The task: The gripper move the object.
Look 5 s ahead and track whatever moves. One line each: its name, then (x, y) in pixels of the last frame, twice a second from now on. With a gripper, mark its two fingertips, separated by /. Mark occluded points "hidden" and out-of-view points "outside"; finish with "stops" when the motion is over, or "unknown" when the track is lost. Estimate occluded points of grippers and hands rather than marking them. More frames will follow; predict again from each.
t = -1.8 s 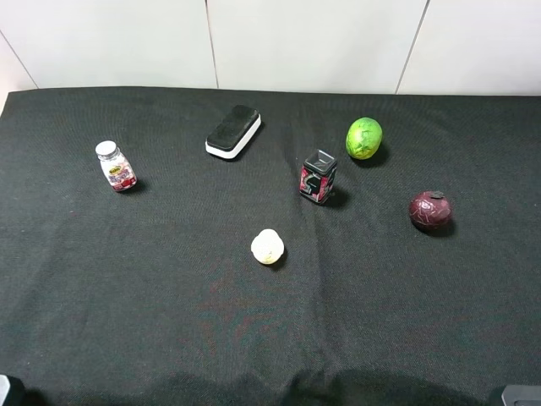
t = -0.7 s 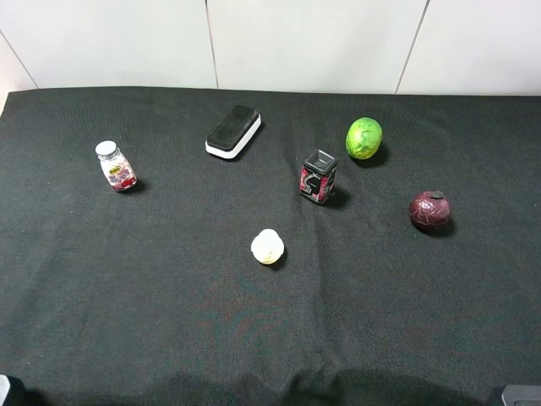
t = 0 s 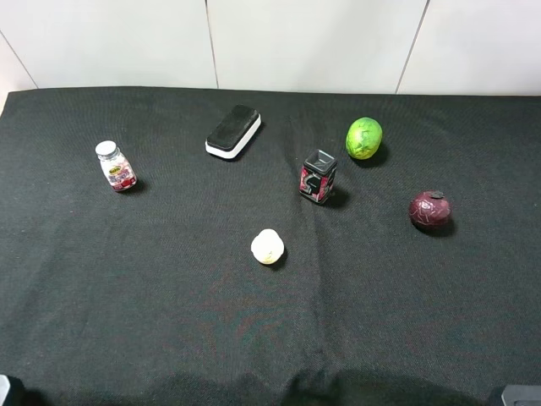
black robot gripper: outside outside (422, 14)/(501, 25) (382, 61)/(452, 68) (343, 108)/(404, 112) (335, 119)/(393, 119) (339, 130)/(394, 125) (338, 146)/(392, 138) (337, 156)/(389, 147) (347, 160)/(382, 149) (347, 160)/(380, 148)

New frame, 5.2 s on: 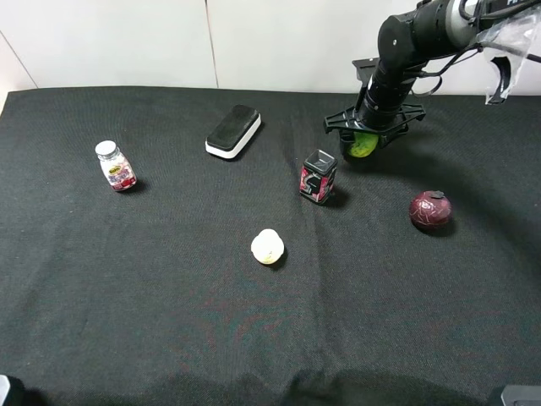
green lime: (363, 137) (371, 126) (386, 114) (359, 112) (324, 117) (271, 126) (218, 134) (177, 143) (158, 151) (145, 159) (144, 167)
black robot gripper: (347, 159)/(380, 147) (351, 144)/(389, 137) (364, 135)/(406, 127) (338, 135)/(381, 123) (302, 145)/(347, 126) (249, 155)/(296, 133) (195, 166)/(245, 141) (154, 175)/(205, 149) (136, 181)/(186, 157) (123, 186)/(172, 165) (123, 194)/(169, 175)

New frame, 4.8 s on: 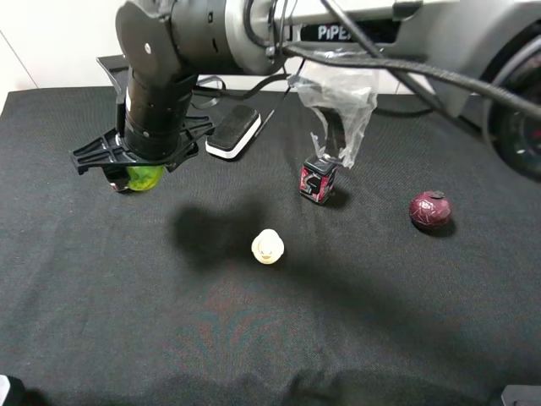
green lime: (143, 164) (147, 174) (150, 183) (143, 189) (137, 195) (133, 199) (134, 200) stops
black robot gripper: (121, 191)/(168, 172) (127, 199)/(171, 181) (131, 205)/(173, 189) (124, 211)/(166, 196) (117, 217)/(163, 202) (110, 221)/(171, 203) (110, 223)/(174, 205) (110, 216)/(176, 194) (122, 199)/(192, 172) (140, 181)/(213, 148) (155, 155)/(234, 118)

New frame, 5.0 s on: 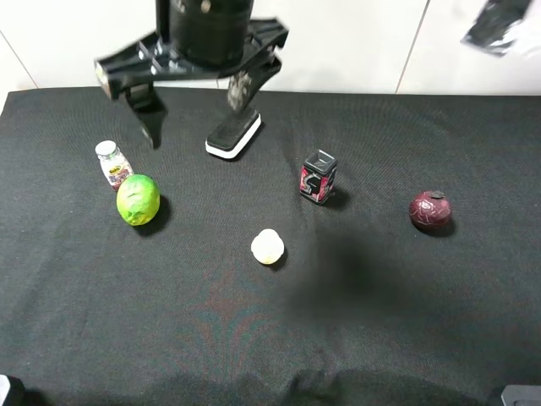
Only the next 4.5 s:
black robot gripper: (156, 149)/(236, 113) (182, 77)/(268, 37) (260, 44)/(342, 0) (324, 95)/(392, 54) (389, 147)/(442, 108) (455, 188)/(493, 151) (512, 188)/(539, 154) outside outside outside

